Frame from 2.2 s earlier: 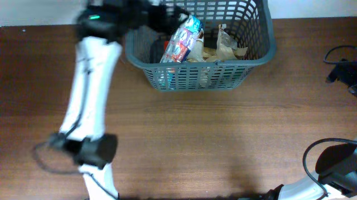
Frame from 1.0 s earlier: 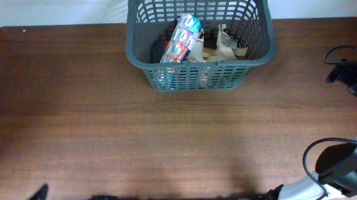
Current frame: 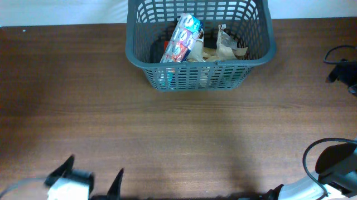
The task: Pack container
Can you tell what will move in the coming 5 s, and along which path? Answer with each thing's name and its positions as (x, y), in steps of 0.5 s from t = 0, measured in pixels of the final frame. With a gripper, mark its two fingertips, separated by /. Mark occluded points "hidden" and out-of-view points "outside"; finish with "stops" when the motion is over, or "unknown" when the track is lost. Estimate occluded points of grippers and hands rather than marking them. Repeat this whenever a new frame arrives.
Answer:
robot's left gripper: (78, 160)/(118, 171) (95, 118)/(130, 128) (95, 122)/(129, 131) (94, 115)/(129, 122) (95, 115)/(130, 122) (101, 116)/(133, 124) (104, 121)/(134, 128) stops

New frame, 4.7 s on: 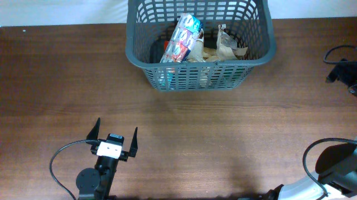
robot's right gripper: (330, 82)/outside (347, 78)/outside (347, 85)/outside (300, 103)/(339, 109) (282, 123)/(319, 122) (271, 114)/(305, 113) (263, 112)/(293, 111) (260, 113)/(290, 113) (254, 119)/(283, 119) stops

